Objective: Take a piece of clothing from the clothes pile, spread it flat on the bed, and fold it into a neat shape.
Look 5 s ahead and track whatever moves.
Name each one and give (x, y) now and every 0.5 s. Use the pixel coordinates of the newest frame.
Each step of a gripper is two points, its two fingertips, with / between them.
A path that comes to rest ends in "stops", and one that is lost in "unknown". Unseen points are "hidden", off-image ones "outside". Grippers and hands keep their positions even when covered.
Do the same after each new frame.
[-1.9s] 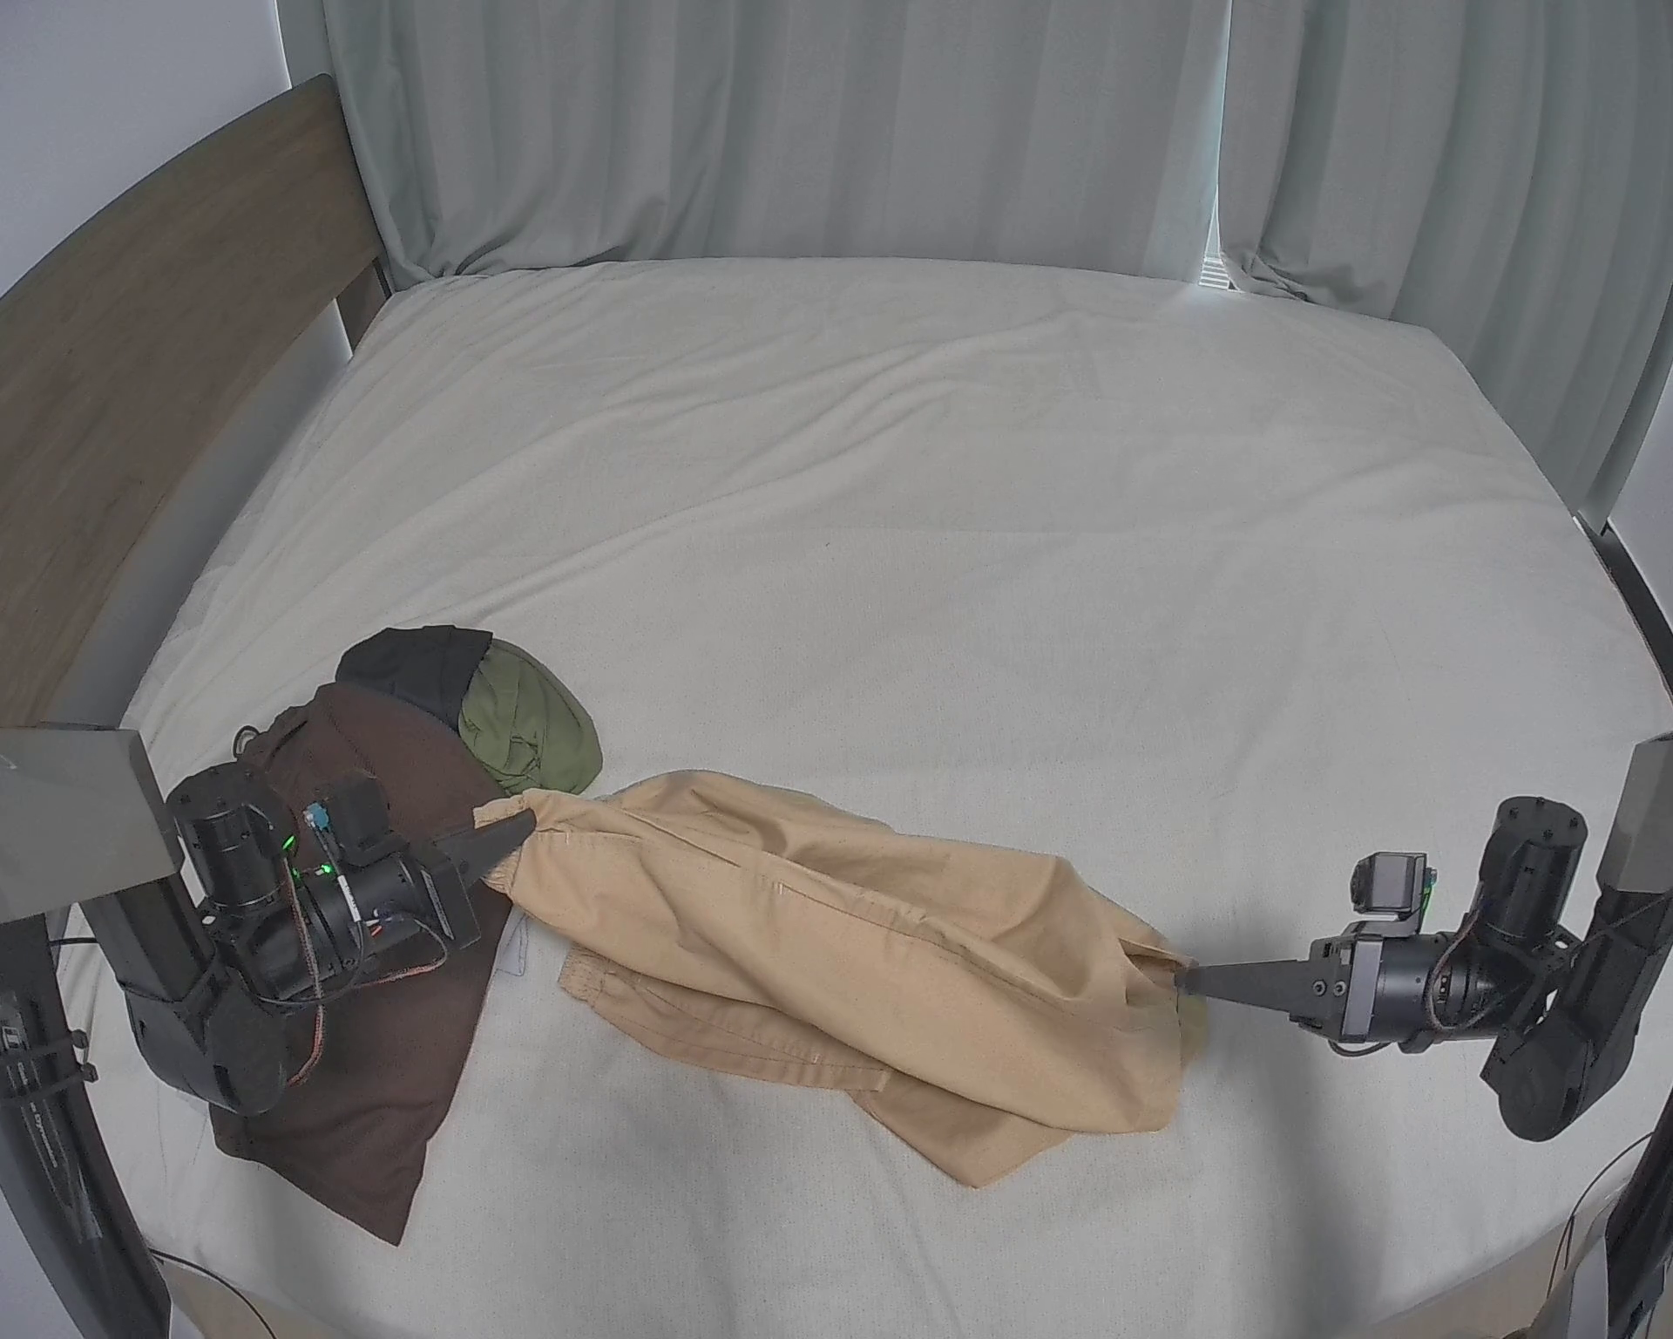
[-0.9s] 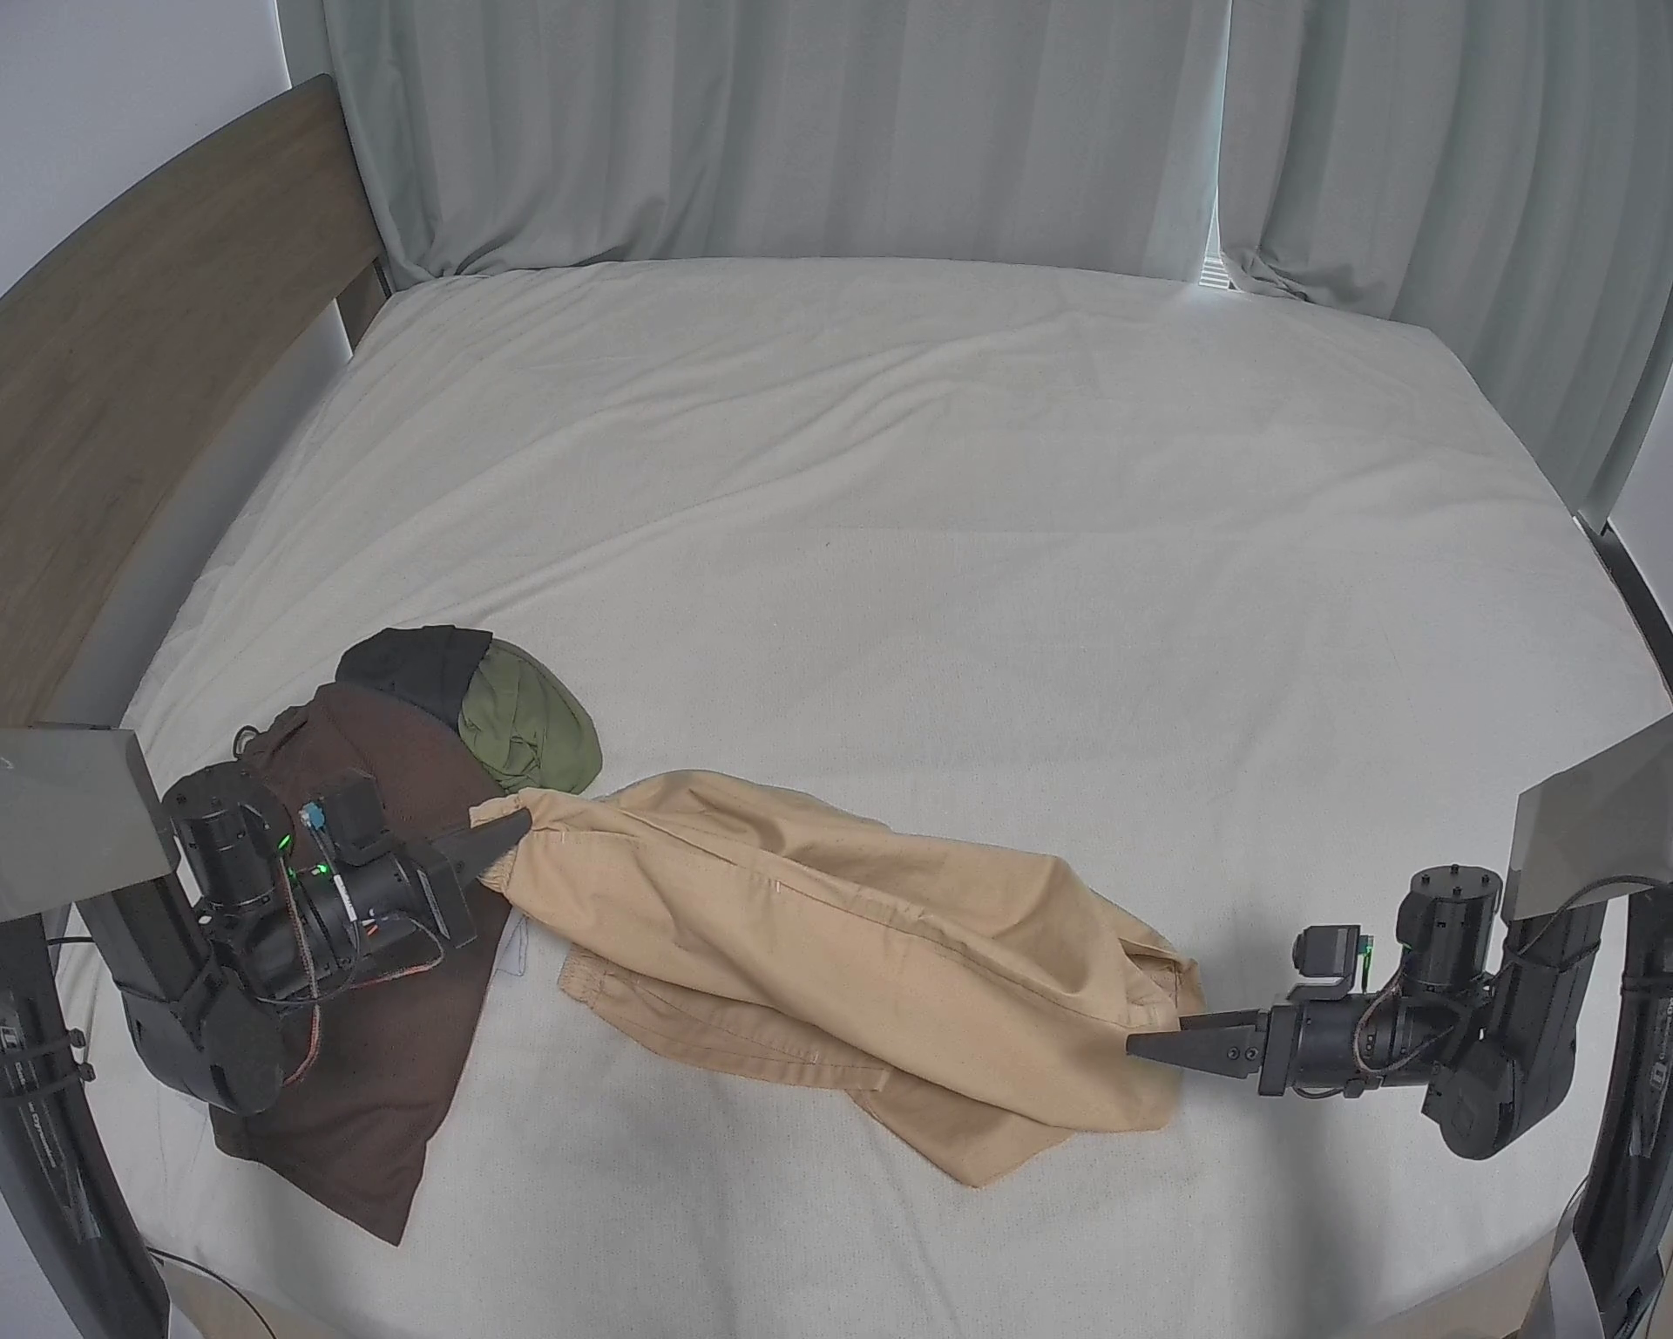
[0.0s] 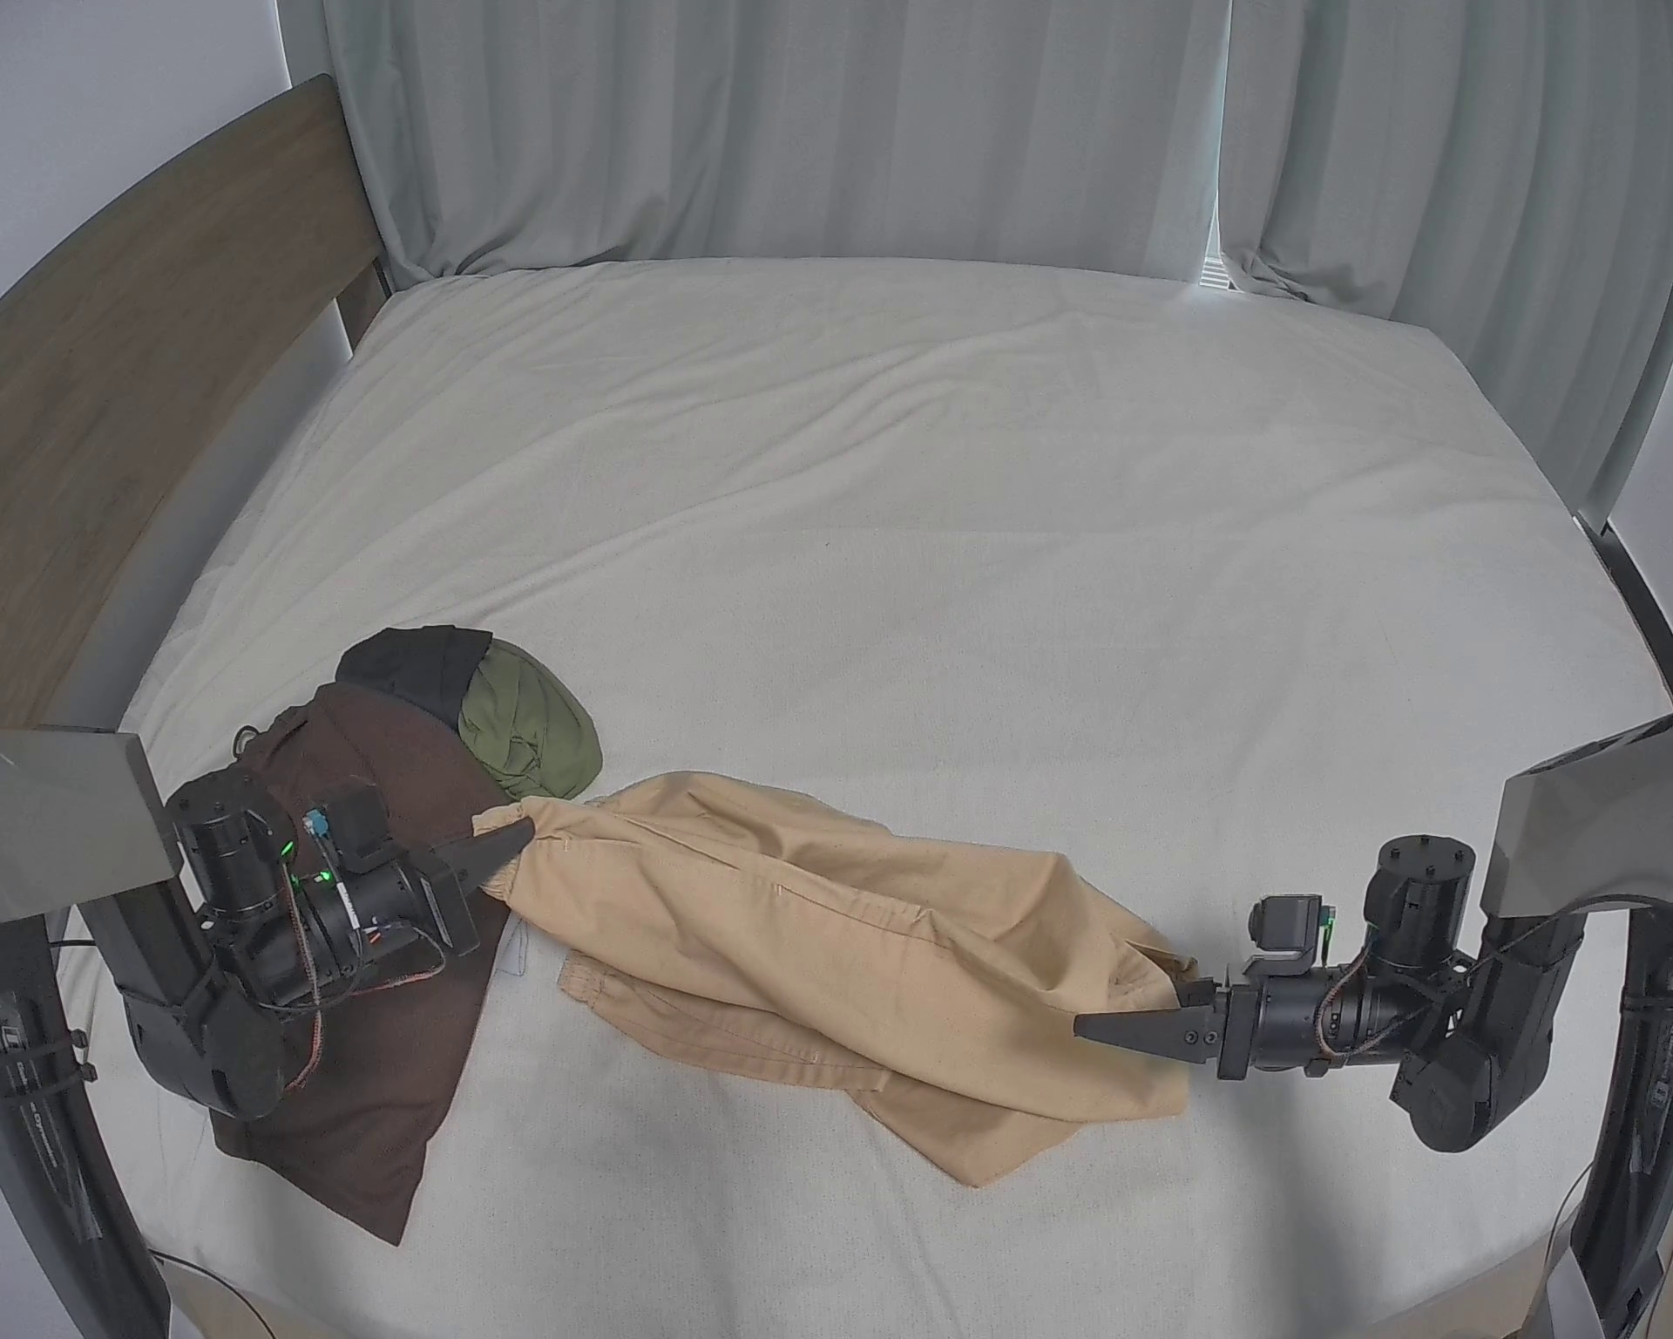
tan drawstring shorts: (863, 957) (863, 957) (841, 926) (819, 891) (805, 860) (803, 847) (816, 842) (822, 836) (829, 829) (836, 819) (839, 811)
robot's left gripper: (524, 827)/(529, 829) (524, 828)/(529, 830) (525, 780)/(530, 783) (478, 674)/(483, 678) (457, 644)/(461, 647) (446, 633)/(450, 636) stops
robot's right gripper: (1078, 1021)/(1102, 992) (1081, 1003)/(1083, 1002) (1103, 964)/(1104, 962) (1146, 873)/(1147, 871) (1167, 817)/(1168, 816) (1182, 765)/(1183, 763) (1207, 708)/(1207, 708) (1223, 667)/(1224, 666) (1229, 646)/(1230, 645) (1260, 621)/(1260, 621) (1273, 617)/(1274, 617)

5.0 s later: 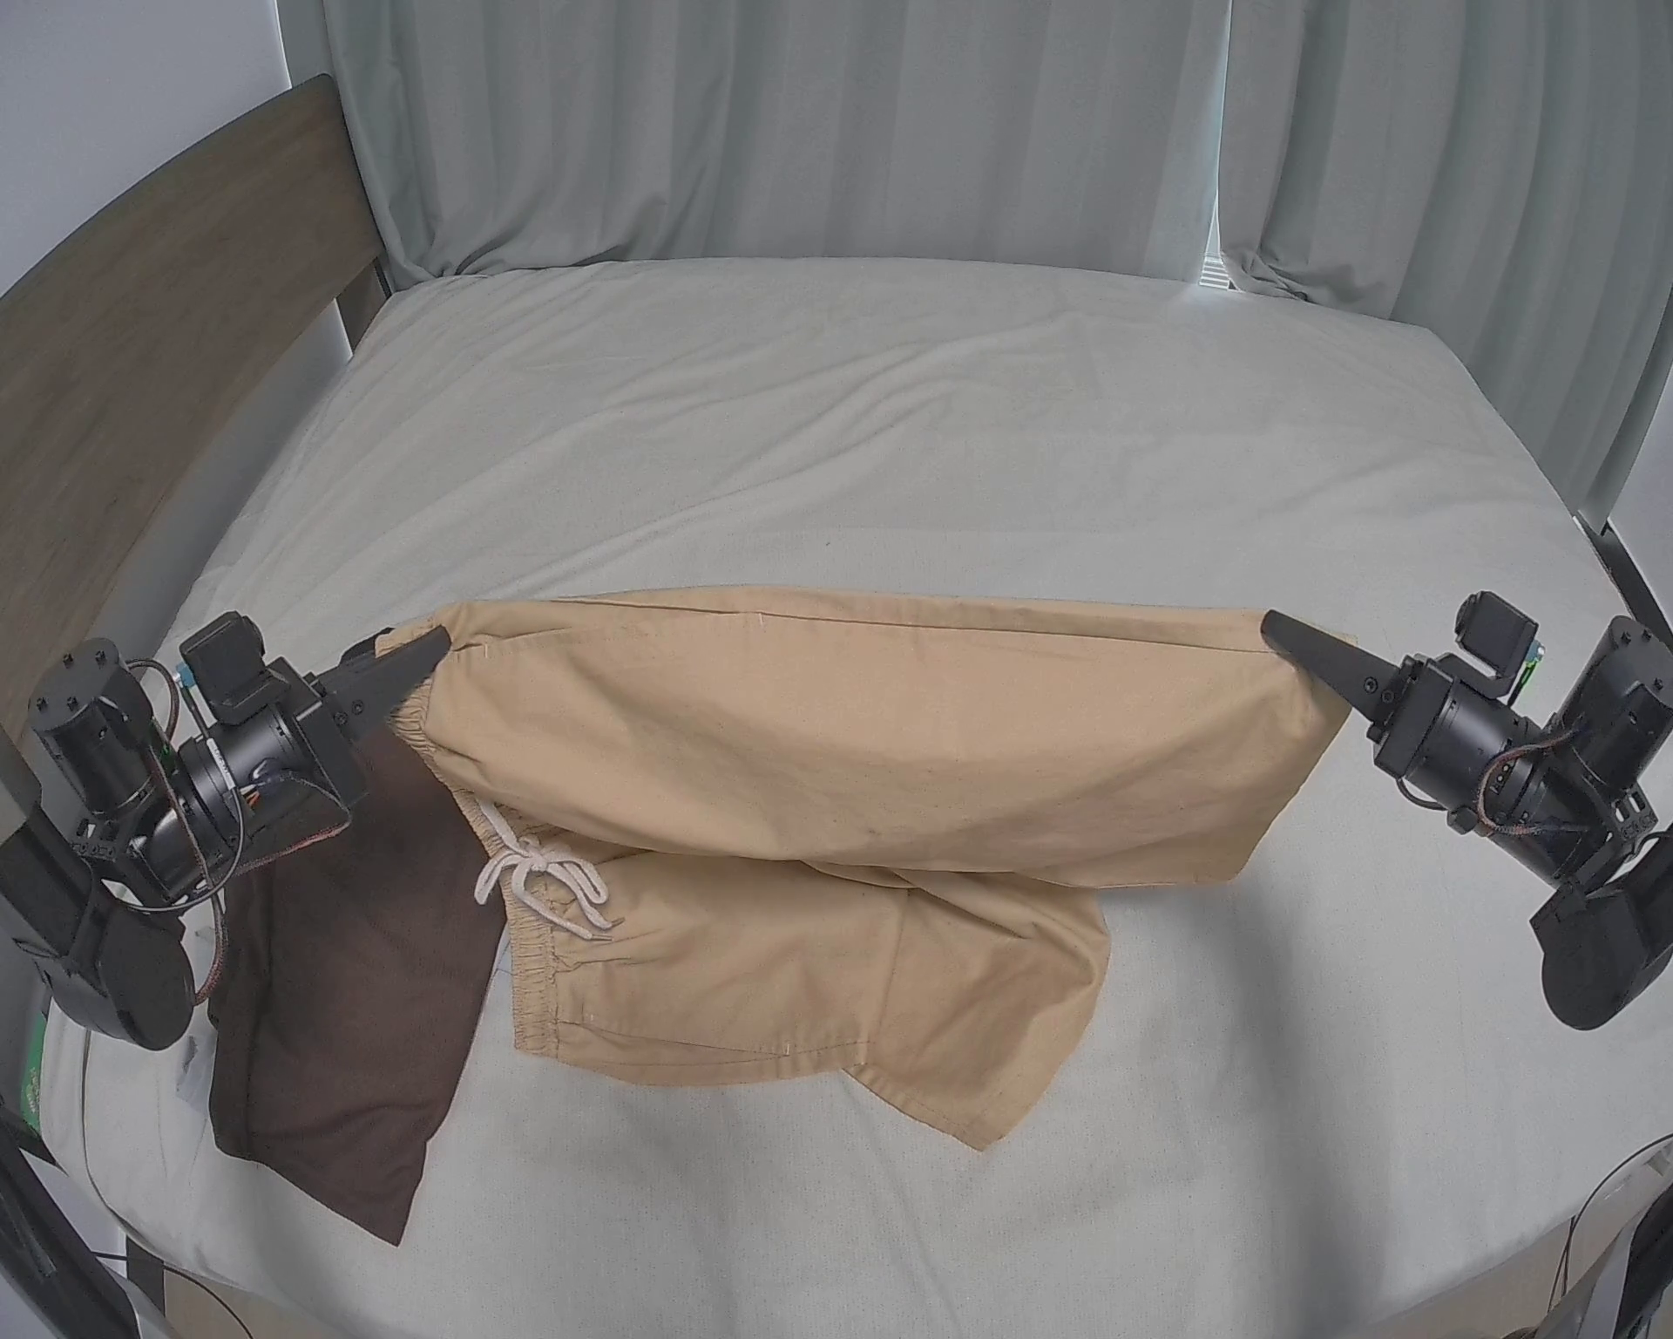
tan drawstring shorts: (839, 811) (836, 811) (836, 808) (836, 792) (830, 784) (824, 782) (819, 780) (815, 779) (813, 781) (812, 794) (811, 814)
robot's left gripper: (437, 639)/(440, 640) (422, 632)/(425, 634) (421, 636)/(425, 637) (443, 608)/(447, 609) (462, 585)/(467, 585) (483, 565)/(487, 565) (493, 570)/(497, 569) (502, 566)/(505, 565) (506, 564)/(510, 562) (514, 574)/(517, 572) (503, 591)/(545, 552)
robot's right gripper: (1273, 617)/(1274, 617) (1276, 619)/(1277, 619) (1272, 605)/(1273, 605) (1252, 559)/(1254, 560) (1215, 530)/(1216, 531) (1184, 532)/(1186, 533) (1160, 513)/(1162, 514) (1134, 523)/(1137, 524) (1123, 522)/(1125, 523) (1112, 525)/(1114, 526) (1080, 515)/(1124, 526)

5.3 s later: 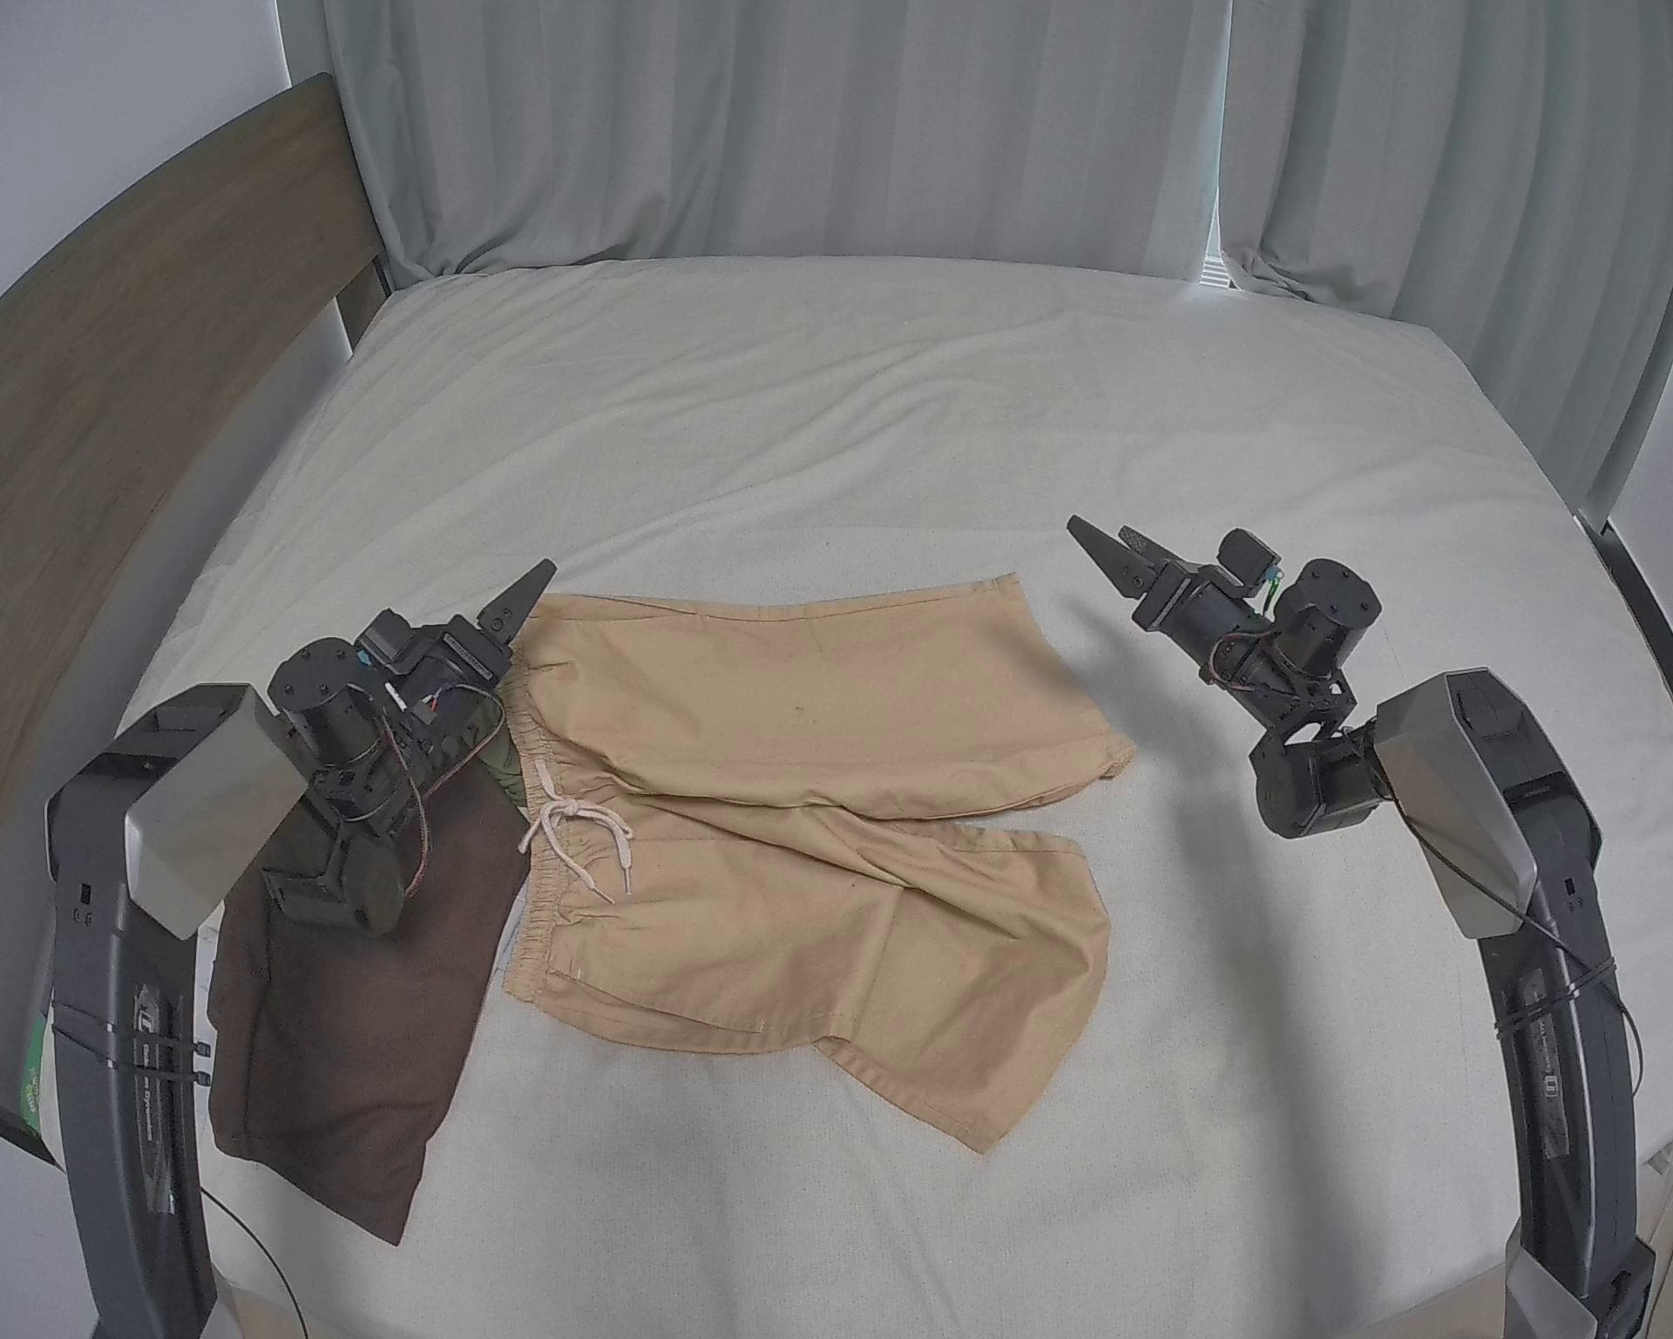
robot's left gripper: (508, 624)/(549, 575) (471, 664)/(519, 613) (423, 724)/(471, 696) (388, 765)/(449, 795) (409, 820)/(470, 872) (420, 843)/(482, 897) (427, 859)/(490, 916) (427, 861)/(491, 917) (428, 862)/(492, 919) (431, 867)/(496, 928) (436, 875)/(501, 937)
robot's right gripper: (1076, 523)/(1126, 533) (1058, 642)/(1113, 649) (1066, 786)/(1127, 778) (1082, 817)/(1143, 807) (1074, 880)/(1136, 871) (1072, 922)/(1135, 917) (1059, 965)/(1123, 962) (1027, 997)/(1090, 997) (1020, 965)/(1081, 970) (1083, 856)/(1138, 872) (1090, 889)/(1144, 907)

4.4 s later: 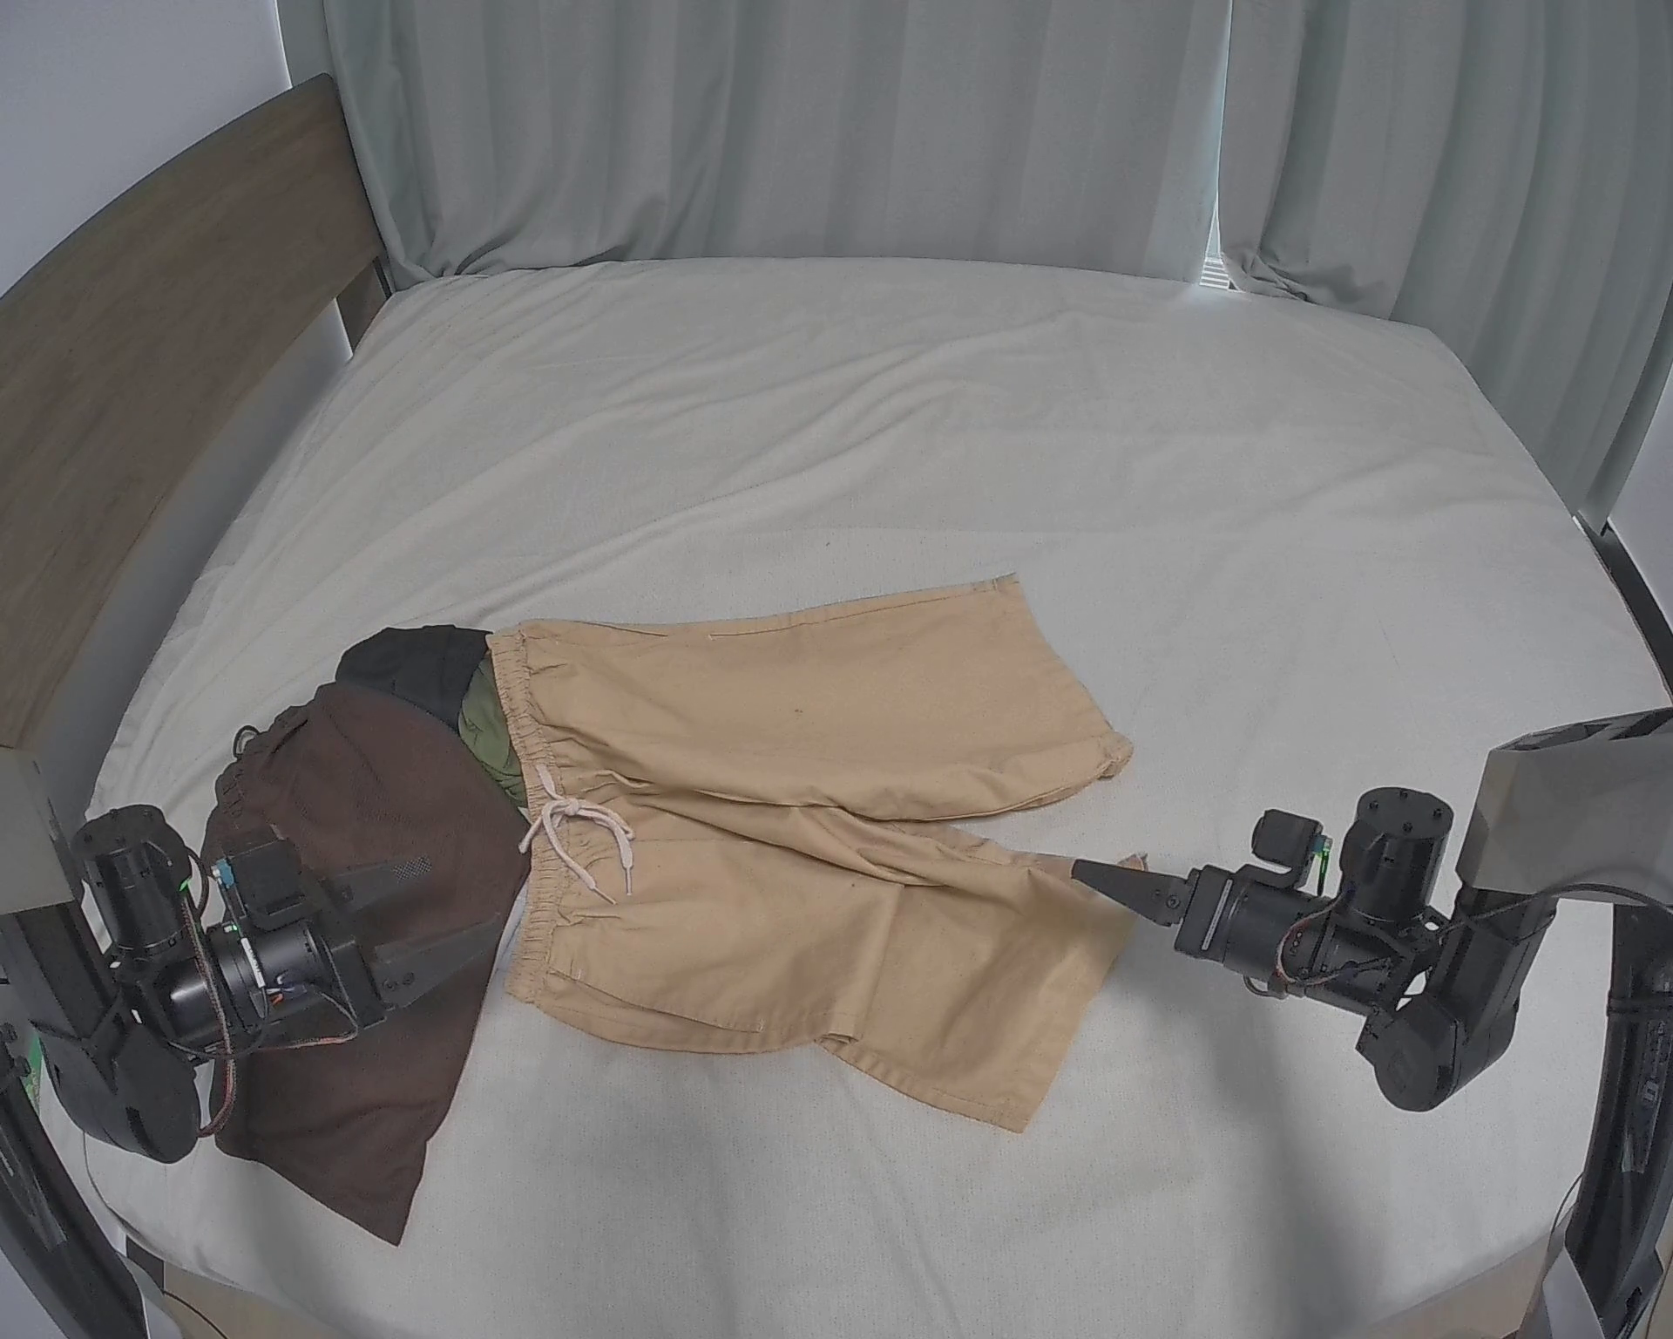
robot's left gripper: (430, 865)/(494, 924) (435, 873)/(500, 935) (442, 880)/(507, 943) (446, 883)/(512, 947) (447, 885)/(512, 948) (452, 888)/(517, 952) (455, 892)/(520, 957) (472, 892)/(533, 960) (471, 896)/(532, 960) (475, 911)/(530, 947) (486, 937)/(540, 960)
robot's right gripper: (1078, 864)/(1133, 879) (1090, 880)/(1145, 897) (1093, 869)/(1138, 912) (1101, 865)/(1123, 888) (1124, 823)/(1126, 825) (1125, 780)/(1127, 782) (1122, 771)/(1124, 773) (1108, 738)/(1161, 773) (1085, 765)/(1145, 787) (1042, 829)/(1108, 817) (1046, 816)/(1111, 805)

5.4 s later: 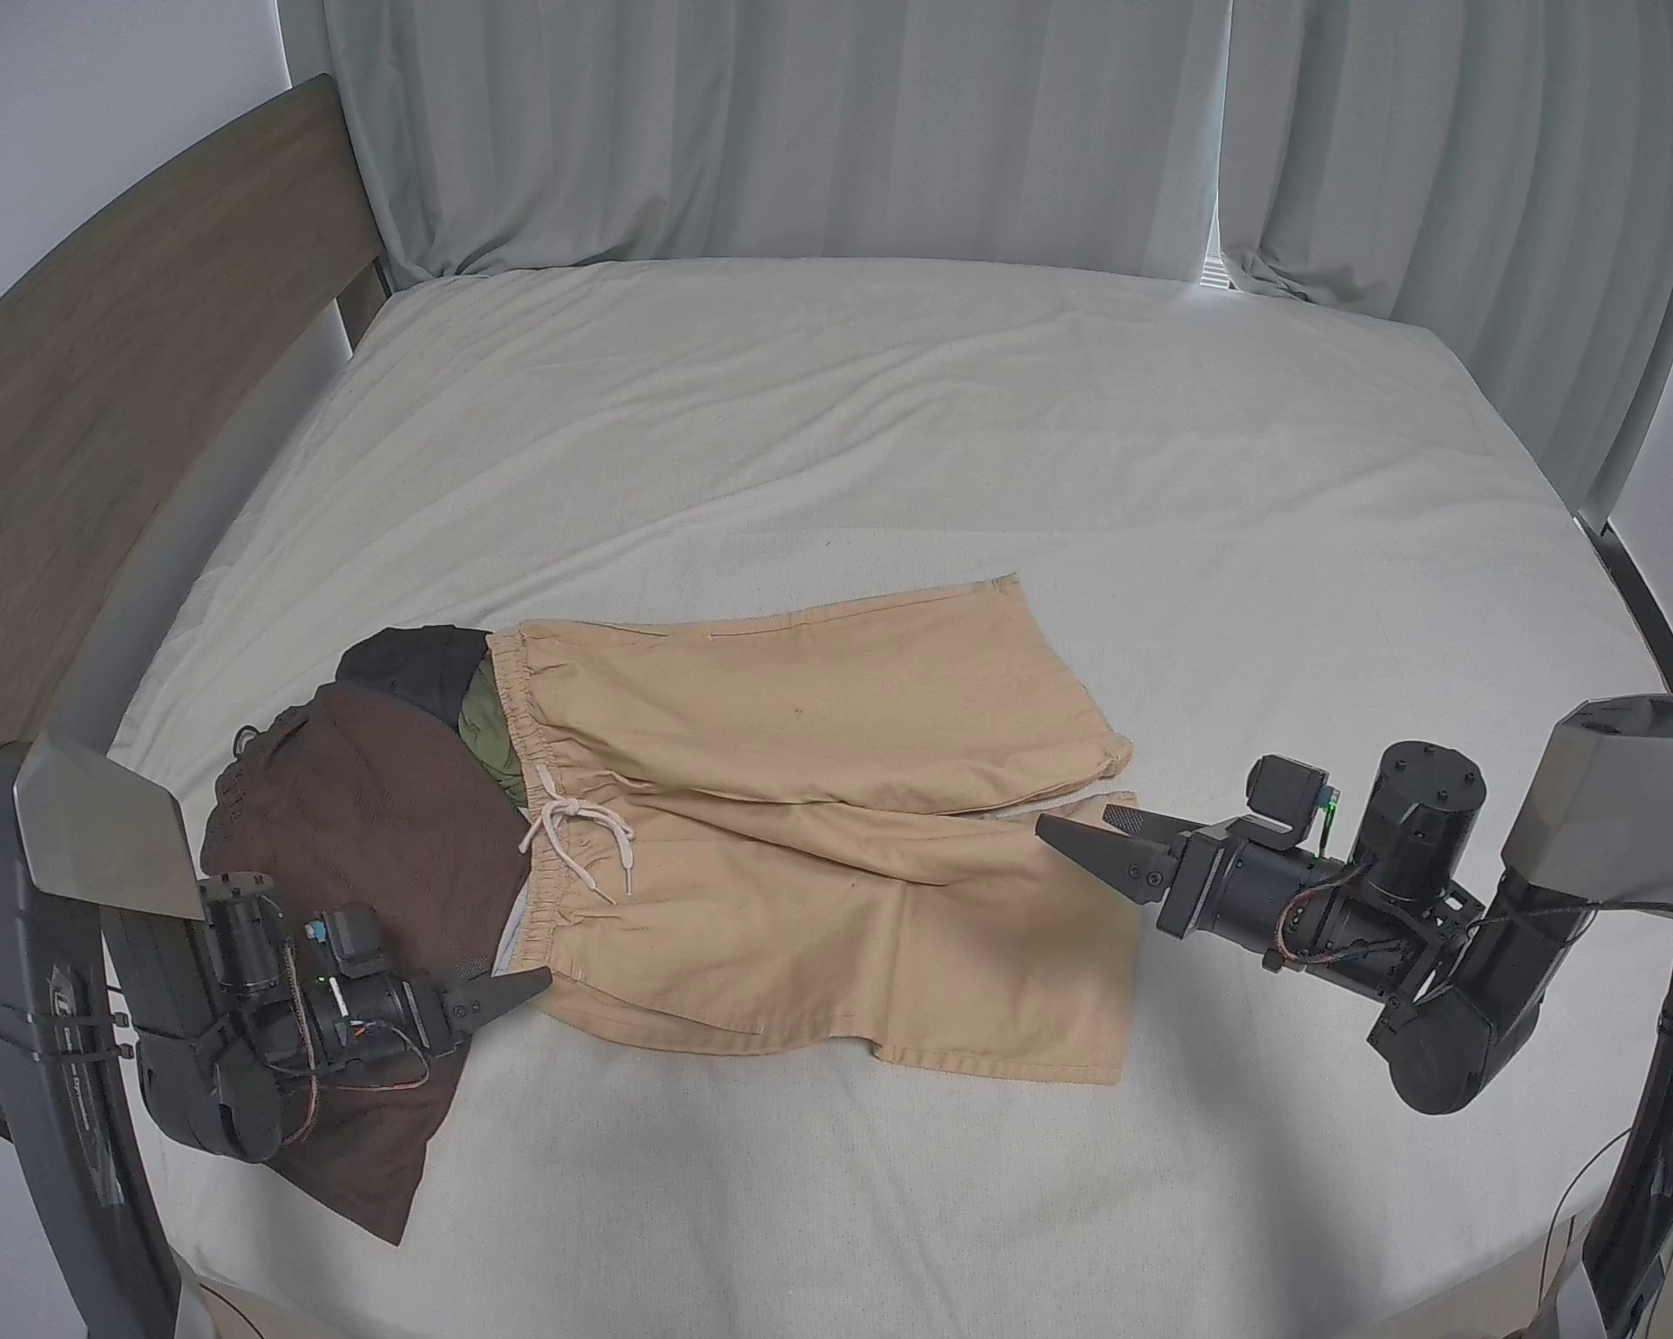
robot's left gripper: (489, 964)/(547, 978) (505, 986)/(566, 993) (526, 985)/(584, 986) (547, 983)/(553, 983) stops
robot's right gripper: (1044, 818)/(1109, 807) (1040, 822)/(1106, 810) (1039, 823)/(1105, 811) (1051, 882)/(1121, 862) (1070, 987)/(1142, 964) (1073, 1033)/(1144, 1007) (1077, 1041)/(1146, 1016) (1077, 1045)/(1144, 1022) (1072, 1041)/(1136, 1020) (1041, 1076)/(1105, 1050) (1042, 1087)/(1103, 1062)

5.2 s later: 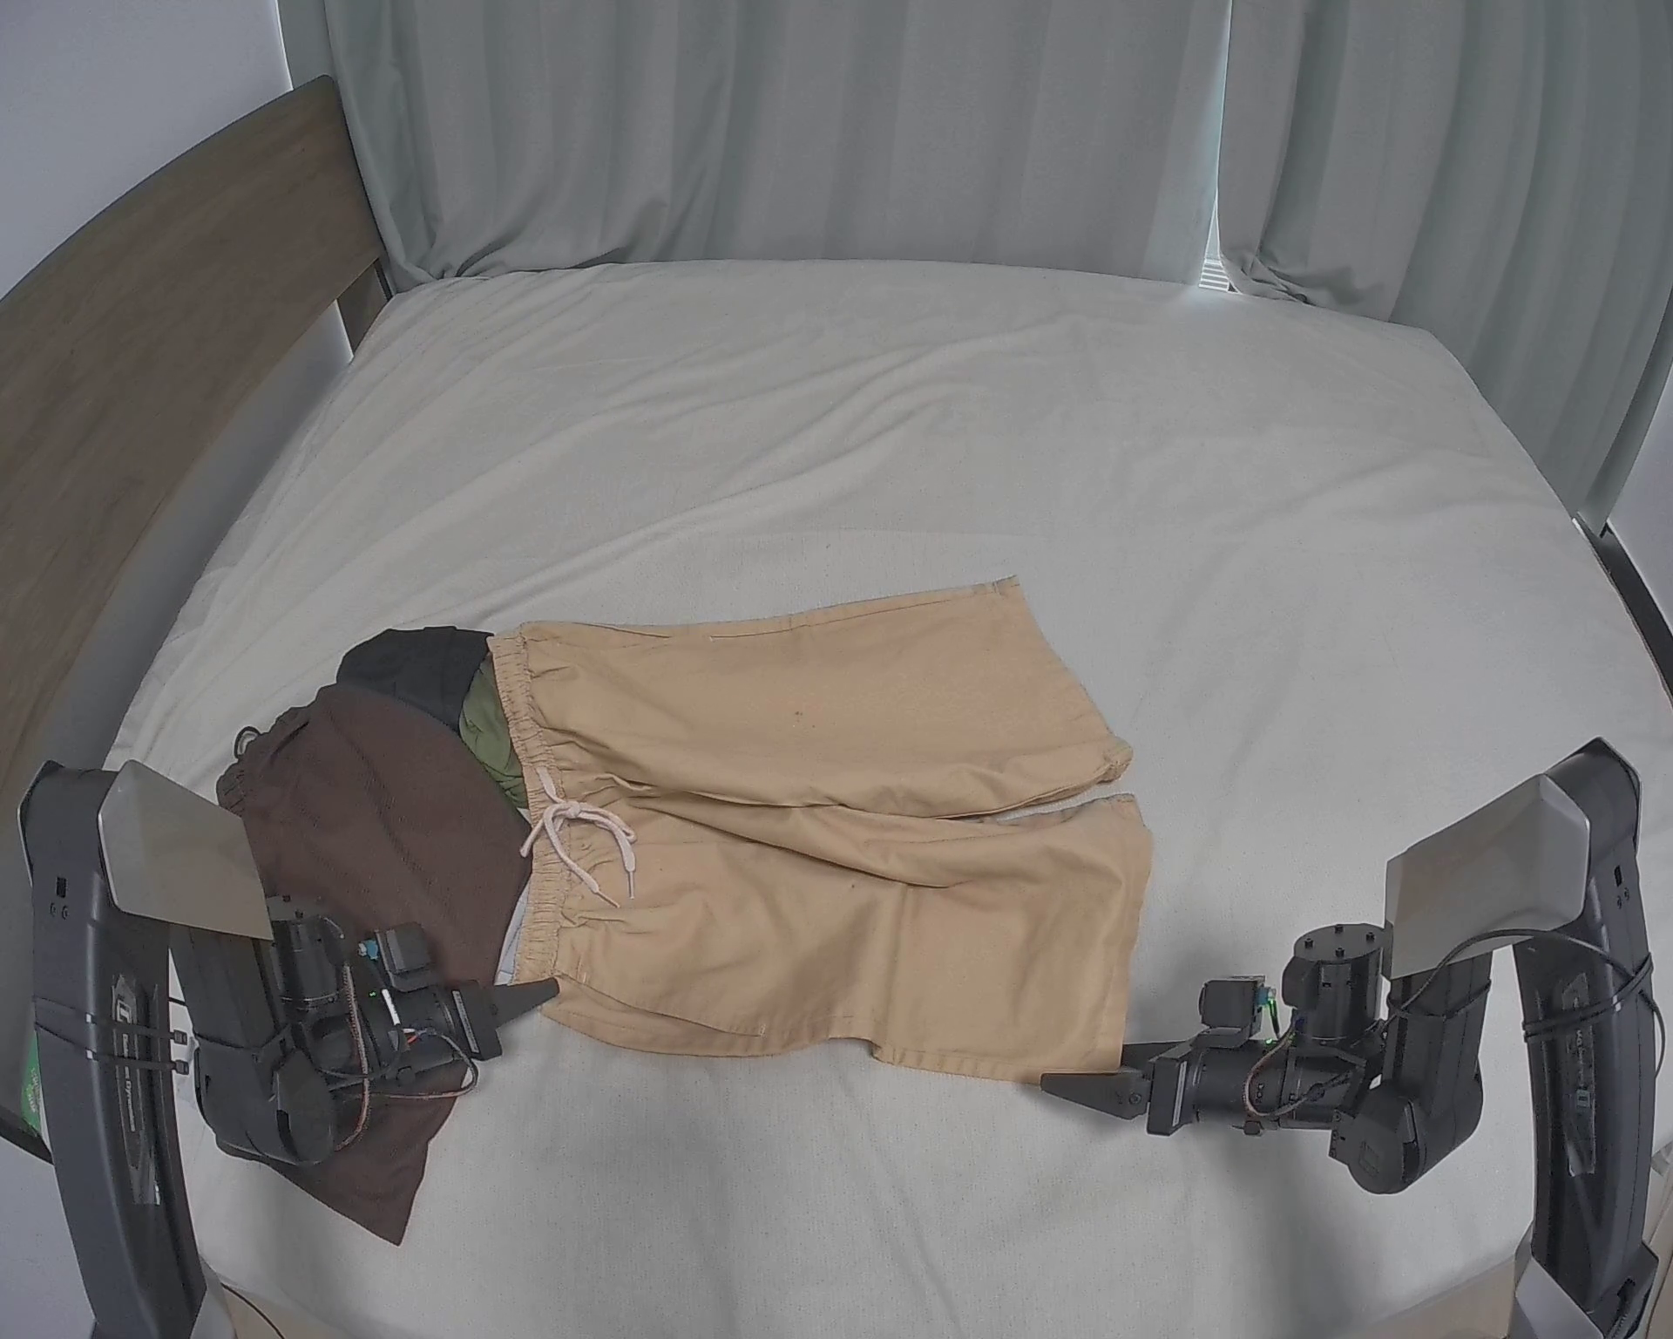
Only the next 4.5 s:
tan drawstring shorts: (821, 832) (821, 833) (821, 849) (821, 873) (821, 897) (822, 910) (823, 921) stops
robot's left gripper: (550, 988)/(555, 988) (550, 988)/(555, 988) (549, 989)/(553, 990) (511, 1010)/(514, 1010) (501, 1085)/(505, 1087) (511, 1135)/(514, 1139) (512, 1147)/(516, 1150) (508, 1152)/(512, 1156) (509, 1160)/(511, 1165) (514, 1125)/(516, 1130)
robot's right gripper: (1048, 1089)/(1109, 1064) (1057, 1079)/(1095, 1064) (1086, 1064)/(1090, 1062) (1131, 1048)/(1135, 1046) (1144, 1093)/(1147, 1090) (1149, 1112)/(1153, 1110) (1149, 1118)/(1152, 1116) (1153, 1135)/(1157, 1132) (1157, 1139)/(1161, 1136) (1155, 1097)/(1158, 1094)

